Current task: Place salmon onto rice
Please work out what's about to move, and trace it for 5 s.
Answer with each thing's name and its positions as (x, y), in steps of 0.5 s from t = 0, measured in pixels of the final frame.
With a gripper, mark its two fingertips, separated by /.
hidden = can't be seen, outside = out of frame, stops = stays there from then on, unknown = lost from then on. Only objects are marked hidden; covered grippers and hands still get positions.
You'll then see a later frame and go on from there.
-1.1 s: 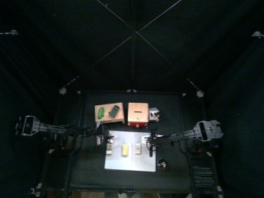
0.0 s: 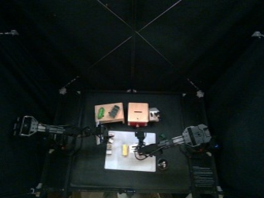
robot's right gripper: (135, 148)/(140, 147) (134, 148)/(140, 148) (133, 148)/(140, 147) (133, 148)/(141, 147) (135, 148)/(141, 147) (135, 148)/(139, 148) (135, 149)/(139, 148) (140, 140)/(144, 139) (142, 133)/(145, 132) (144, 131)/(148, 130) (144, 133)/(147, 132)

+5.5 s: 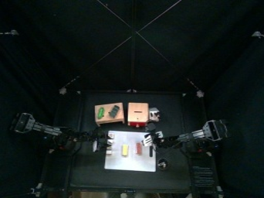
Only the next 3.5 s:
robot's left gripper: (112, 138)/(111, 147) (110, 137)/(110, 145) (114, 128)/(114, 137) (113, 117)/(114, 126) (110, 108)/(114, 116) (112, 108)/(116, 116) (114, 108)/(119, 115) (115, 109)/(120, 116)

